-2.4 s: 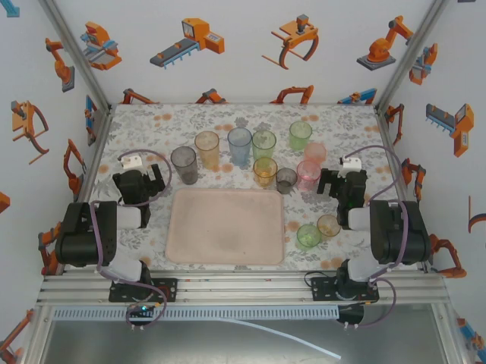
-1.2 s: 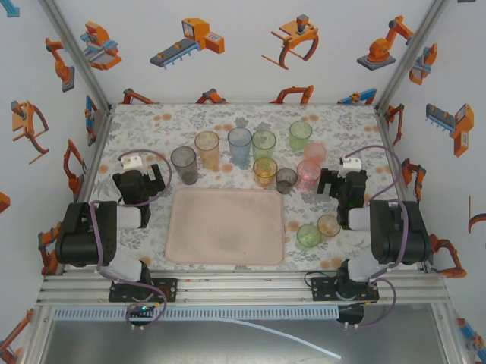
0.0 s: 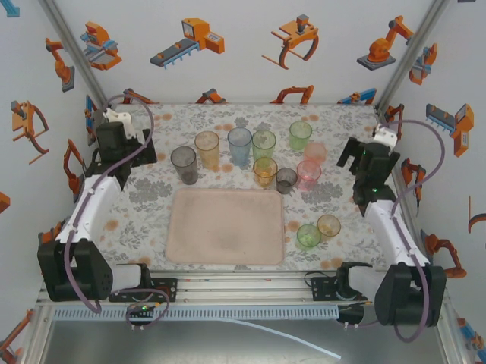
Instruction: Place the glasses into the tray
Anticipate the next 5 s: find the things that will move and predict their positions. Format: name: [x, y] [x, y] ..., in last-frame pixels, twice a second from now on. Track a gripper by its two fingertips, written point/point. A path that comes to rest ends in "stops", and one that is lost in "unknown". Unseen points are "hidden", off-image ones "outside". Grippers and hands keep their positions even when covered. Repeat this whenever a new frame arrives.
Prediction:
tall smoky gray glass: [185, 165] [185, 165] [185, 165] [185, 165] [185, 165] [185, 165] [185, 165] [186, 166] [185, 164] [183, 162] [181, 180]
robot's left gripper: [119, 143]/[148, 140] [136, 140]/[163, 142] [148, 146]/[173, 149] [163, 140]/[186, 144] [167, 141]/[185, 145] [172, 146]/[183, 148] [175, 148]/[182, 149] [177, 147]/[181, 148] [177, 146]/[179, 146] [174, 143]/[176, 143] [171, 147]/[173, 148]
robot's right gripper: [354, 145]/[382, 156] [347, 149]/[374, 164] [338, 165]/[361, 177] [319, 175]/[343, 183] [322, 176]/[346, 185] [324, 176]/[348, 185] [324, 177]/[347, 186] [323, 178]/[347, 187] [323, 177]/[346, 186] [322, 177]/[345, 186] [319, 175]/[341, 184]

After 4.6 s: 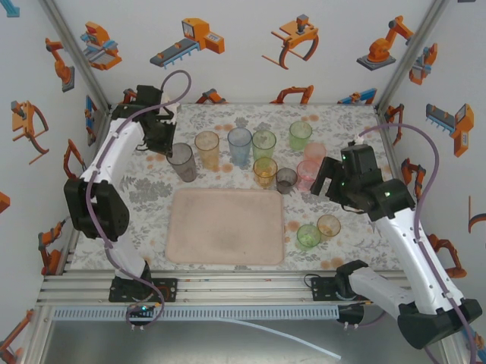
tall smoky gray glass: [182, 162] [180, 187] [178, 212] [177, 231] [174, 237] stops
robot's left gripper: [173, 143]/[175, 143] [172, 154]/[174, 155] [176, 191]/[178, 193] [179, 208]/[180, 210] [177, 213]/[178, 216] [176, 215]/[179, 218] [175, 213]/[180, 220] [172, 204]/[181, 219] [168, 191]/[182, 212] [172, 156]/[192, 178] [172, 132]/[196, 143]
robot's right gripper: [321, 176]/[344, 185] [318, 175]/[340, 184] [313, 173]/[335, 180] [312, 173]/[334, 181] [310, 172]/[332, 180] [307, 173]/[329, 180] [304, 172]/[326, 179] [295, 172]/[317, 176] [282, 176]/[304, 178] [285, 173]/[306, 175] [288, 170]/[310, 173]

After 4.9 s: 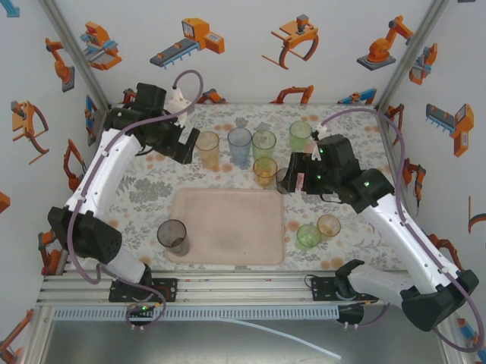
robot's left gripper: [172, 135]/[196, 148] [185, 127]/[206, 136] [189, 121]/[208, 127] [193, 124]/[209, 130] [196, 128]/[209, 132] [198, 130]/[207, 133] [201, 131]/[206, 132] stops
robot's right gripper: [288, 170]/[309, 172] [292, 172]/[313, 174] [296, 175]/[318, 177] [297, 177]/[319, 180] stops

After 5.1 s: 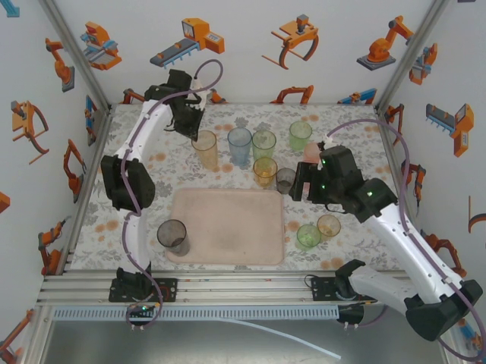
tall amber glass: [206, 149] [194, 158] [186, 186] [182, 207] [181, 213] [181, 211] stops
robot's left gripper: [201, 128]/[203, 129] [190, 136]/[192, 137] [181, 167]/[183, 168] [178, 186]/[180, 187] [179, 191]/[180, 192] [179, 188]/[181, 190] [178, 188]/[180, 189] [175, 186]/[180, 190] [168, 175]/[184, 190] [164, 146]/[185, 165] [176, 121]/[198, 138]
robot's right gripper: [296, 179]/[318, 182] [292, 180]/[314, 182] [288, 177]/[310, 179] [286, 175]/[307, 178] [286, 175]/[307, 178] [287, 175]/[308, 178] [287, 175]/[308, 177] [287, 175]/[308, 177] [286, 174]/[307, 176] [286, 174]/[307, 176] [282, 170]/[303, 172]

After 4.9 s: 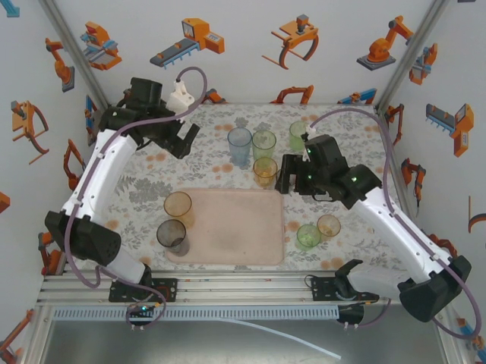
robot's left gripper: [173, 122]/[195, 140] [193, 114]/[214, 127] [214, 109]/[233, 121] [219, 115]/[238, 127] [223, 117]/[242, 127] [225, 122]/[241, 131] [231, 125]/[241, 131] [233, 126]/[242, 131] [235, 127]/[241, 131] stops
robot's right gripper: [282, 173]/[303, 175] [282, 167]/[303, 169] [291, 178]/[312, 181] [294, 176]/[315, 180] [296, 179]/[316, 183] [297, 181]/[317, 185] [299, 182]/[319, 186] [299, 183]/[319, 187] stops

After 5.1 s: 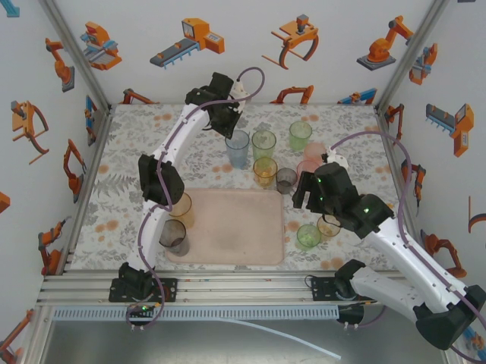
tall blue glass: [238, 149] [226, 149] [213, 150] [201, 150] [190, 169] [188, 173] [187, 182] stops
robot's left gripper: [237, 127]/[239, 128] [236, 125]/[238, 126] [222, 116]/[224, 117] [197, 126]/[199, 127] [184, 146]/[186, 147] [182, 151]/[184, 152] [183, 160]/[185, 161] [183, 162]/[185, 163] [183, 162]/[185, 163] [181, 162]/[185, 165] [176, 161]/[187, 167]
robot's right gripper: [301, 185]/[321, 189] [300, 186]/[320, 189] [299, 186]/[319, 190] [295, 184]/[315, 187] [291, 183]/[310, 186] [283, 181]/[302, 183] stops

